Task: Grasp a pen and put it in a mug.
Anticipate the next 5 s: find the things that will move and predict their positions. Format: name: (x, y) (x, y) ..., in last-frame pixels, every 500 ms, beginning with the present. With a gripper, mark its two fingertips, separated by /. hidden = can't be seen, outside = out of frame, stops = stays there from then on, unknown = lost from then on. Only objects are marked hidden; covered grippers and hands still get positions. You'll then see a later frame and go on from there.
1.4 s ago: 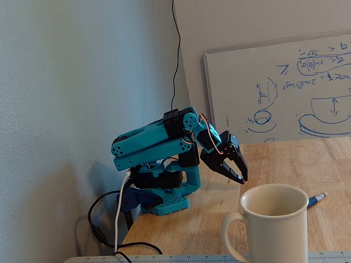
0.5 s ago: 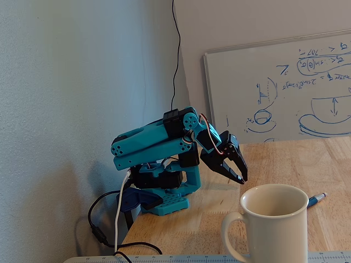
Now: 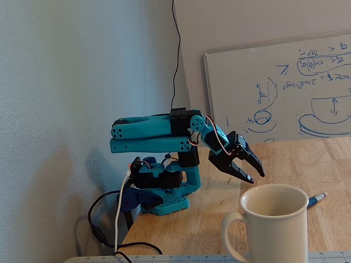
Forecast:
blue and black pen: (300, 207) (300, 207) (300, 207) (300, 207) (300, 207) (304, 210) (309, 213) (310, 214) (309, 213) (308, 202) (307, 191)
gripper: (256, 183)/(264, 177) (260, 181)/(268, 176) (273, 179)/(282, 174) (280, 202)/(291, 198) (283, 204)/(294, 203) (299, 211)/(309, 212) (300, 215)/(310, 216) (299, 222)/(308, 223) (299, 221)/(303, 222) (300, 218)/(304, 219) (306, 194)/(310, 193)

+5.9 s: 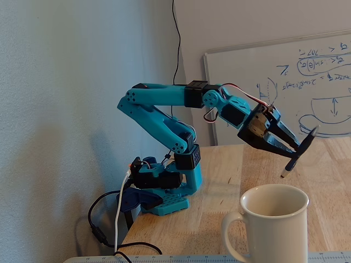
blue and black pen: (300, 151) (283, 128) (266, 117) (242, 117) (248, 151) (254, 181) (262, 199) (275, 214) (283, 215) (284, 211) (286, 212)
gripper: (301, 156)/(302, 153) (284, 132)/(286, 129) (267, 117)/(270, 115) (241, 115)/(246, 113) (246, 156)/(251, 153) (254, 182)/(259, 179) (254, 191)/(260, 189) (256, 169)/(282, 156) (284, 155)/(291, 136) (285, 169)/(290, 161) (260, 184)/(266, 179)

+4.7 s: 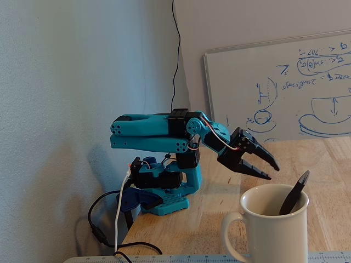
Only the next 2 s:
gripper: (273, 179)/(278, 173) (248, 189)/(255, 184) (245, 190)/(250, 187) stops

